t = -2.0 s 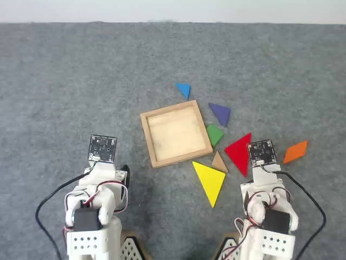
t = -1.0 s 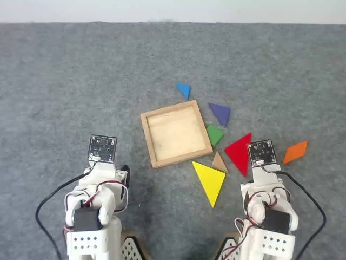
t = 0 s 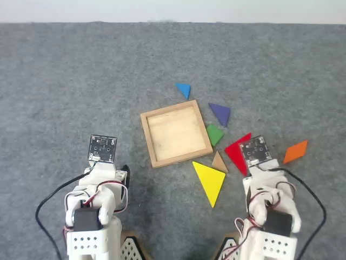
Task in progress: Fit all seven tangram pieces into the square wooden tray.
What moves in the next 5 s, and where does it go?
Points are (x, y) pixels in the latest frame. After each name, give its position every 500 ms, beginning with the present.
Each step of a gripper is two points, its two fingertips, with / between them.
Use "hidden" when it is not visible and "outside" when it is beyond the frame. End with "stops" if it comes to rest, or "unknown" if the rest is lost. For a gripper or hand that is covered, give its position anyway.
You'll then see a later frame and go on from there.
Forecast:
right gripper: (255, 176)/(263, 174) (267, 154)/(275, 152) (217, 143)/(225, 140) (222, 144)/(230, 141) (227, 147)/(242, 145) (228, 148)/(248, 149) (228, 149)/(250, 152) (229, 150)/(250, 153) (230, 152)/(249, 154) (230, 147)/(249, 148) (208, 139)/(226, 136)

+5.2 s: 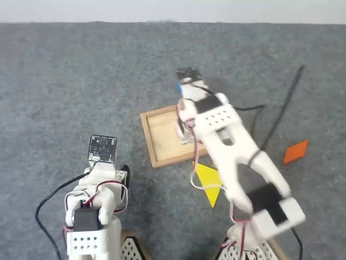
large red triangle: hidden (180, 124) (174, 121) (171, 123) (171, 120) stops
right gripper: (192, 134)/(211, 129) (171, 129)/(188, 119) (171, 129)/(176, 112) (171, 132)/(170, 114) (171, 128)/(173, 110) (180, 111)/(188, 95) (193, 119)/(206, 106) (204, 149)/(219, 139) (207, 166)/(224, 156) (204, 173)/(222, 163) (202, 180)/(220, 170)

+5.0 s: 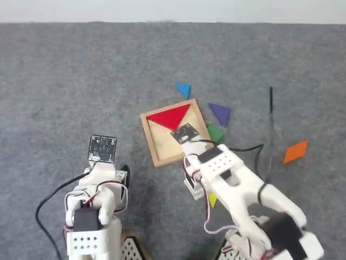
large yellow triangle: (210, 181) (210, 181) (211, 182) (211, 183) (218, 182) (218, 183) (218, 183) (218, 182) (217, 182) (216, 181) (215, 178)
right gripper: (202, 180)/(220, 170) (203, 181)/(220, 170) (203, 183)/(221, 170) (204, 184)/(221, 171) (211, 179)/(228, 168) (211, 175)/(228, 164) (212, 180)/(229, 169) (211, 182)/(227, 171) (209, 182)/(225, 171) (209, 181)/(225, 170) (208, 177)/(223, 166)

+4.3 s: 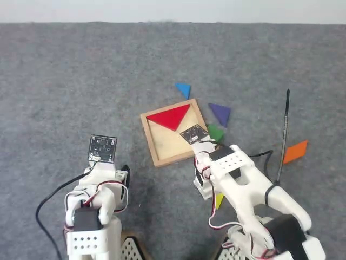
large yellow triangle: (217, 183) (215, 179) (214, 176) (212, 173) (212, 173) (212, 172) (212, 171) (207, 159) (201, 158) (201, 161) (205, 167)
right gripper: (209, 182)/(225, 171) (208, 178)/(224, 168) (207, 175)/(222, 164) (206, 171)/(221, 160) (205, 173)/(220, 162) (204, 174)/(220, 162) (204, 172)/(220, 161) (201, 161)/(216, 151) (194, 159)/(209, 148) (194, 162)/(209, 150) (199, 167)/(213, 155)

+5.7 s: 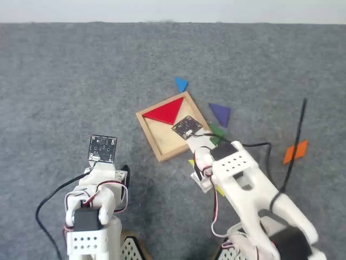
large yellow triangle: (210, 174) (208, 175) (207, 175) (208, 175) (210, 176) (209, 169) (202, 153) (187, 145) (172, 137) (159, 130) (156, 130)
right gripper: (204, 174)/(220, 162) (204, 169)/(220, 158) (200, 173)/(215, 160) (199, 175)/(214, 163) (201, 175)/(216, 164) (201, 168)/(216, 157) (195, 153)/(209, 143) (179, 145)/(193, 135) (163, 137)/(178, 126) (150, 130)/(164, 120) (148, 131)/(162, 120)

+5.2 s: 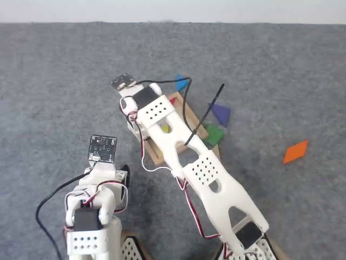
large red triangle: (159, 114) hidden (159, 114) (159, 114) (159, 114) (160, 114) (165, 117) (170, 121) (175, 125) stops
large yellow triangle: (155, 131) (155, 131) (155, 131) (155, 131) (154, 131) (151, 128) (155, 133) (158, 137) (162, 141) stops
square wooden tray: (169, 128) (169, 128) (169, 128) (169, 128) (169, 128) (169, 128) (172, 132) (176, 136) (180, 140) stops
small tan triangle: (215, 154) hidden hidden hidden hidden hidden hidden hidden (222, 162) stops
right gripper: (146, 132)/(161, 120) (147, 127)/(162, 115) (171, 134)/(186, 124) (173, 147)/(186, 136) (164, 146)/(176, 136) (168, 143)/(180, 134) (170, 138)/(181, 129) (171, 133)/(183, 125) (173, 127)/(184, 120) (183, 124)/(194, 117) (190, 121)/(202, 115)

